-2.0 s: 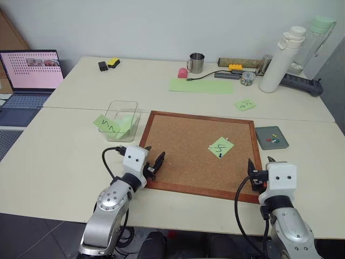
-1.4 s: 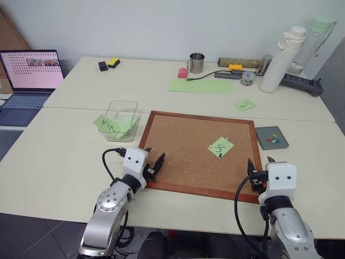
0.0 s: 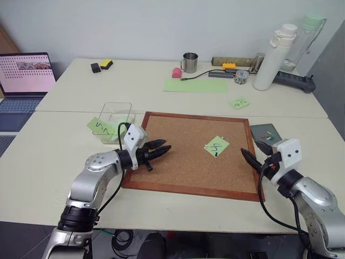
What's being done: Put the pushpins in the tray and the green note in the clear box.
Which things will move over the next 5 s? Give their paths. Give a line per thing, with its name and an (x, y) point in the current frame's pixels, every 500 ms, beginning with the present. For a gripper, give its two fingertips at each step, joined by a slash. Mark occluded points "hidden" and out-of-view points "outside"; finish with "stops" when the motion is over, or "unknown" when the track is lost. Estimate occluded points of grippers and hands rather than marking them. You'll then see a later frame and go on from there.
white pushpin: (223, 138) (222, 137) hidden hidden hidden hidden hidden hidden (264, 136) stops
left gripper: (166, 141)/(171, 146) (183, 148)/(183, 150) (185, 156)/(185, 158) (185, 158)/(185, 160) (185, 158)/(185, 160) (183, 159)/(183, 161) stops
right gripper: (241, 148)/(255, 141) (229, 142)/(241, 135) (221, 138)/(230, 134) (217, 136)/(222, 134) (218, 133)/(220, 131) (228, 124)/(230, 122) (262, 129)/(264, 126) (238, 140)/(242, 136) (214, 151)/(220, 145) (210, 149)/(214, 144) (209, 144)/(211, 142)

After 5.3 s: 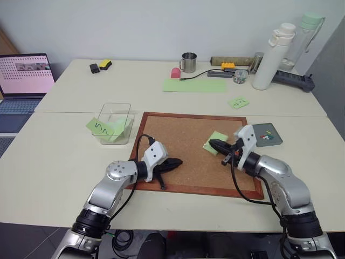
green paper note: (216, 143) (215, 145) (215, 145) (215, 145) (215, 145) (215, 145) (215, 135) (217, 136) (209, 140) (198, 139) (198, 140)
left gripper: (182, 160)/(183, 162) (182, 161)/(182, 162) (182, 162)/(182, 163) (182, 163)/(182, 164) (182, 163)/(182, 164) (182, 163)/(182, 164) (182, 163)/(183, 164) (182, 143)/(186, 146) (188, 134)/(195, 137) (197, 137)/(200, 138) (198, 137)/(200, 138)
right gripper: (209, 142)/(210, 140) (242, 130)/(243, 129) (259, 126)/(265, 124) (243, 130)/(251, 128) (220, 138)/(226, 135) (196, 146)/(202, 141) (198, 136)/(199, 134) (200, 144)/(201, 142) (194, 155)/(194, 154) (184, 157)/(184, 156) (182, 157)/(182, 156)

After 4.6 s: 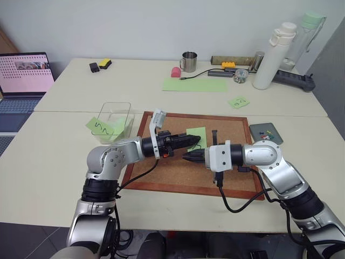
green paper note: (197, 139) (198, 140) (205, 141) (213, 142) (213, 142) (211, 142) (211, 142) (211, 141) (167, 106) (108, 111) (115, 127)
left gripper: (198, 137)/(201, 138) (198, 137)/(199, 138) (206, 138)/(208, 139) (215, 139)/(216, 141) (215, 140)/(216, 141) (213, 140)/(215, 141) (213, 139)/(215, 141) (213, 139)/(215, 141) (168, 101)/(170, 103) (108, 107)/(110, 107) (102, 109)/(115, 111)
right gripper: (182, 157)/(182, 155) (182, 158)/(182, 156) (215, 145)/(216, 143) (249, 132)/(250, 130) (262, 125)/(264, 123) (264, 125)/(267, 123) (262, 130)/(265, 127) (259, 134)/(264, 131) (245, 115)/(252, 110) (206, 122)/(211, 113) (207, 126)/(212, 116)

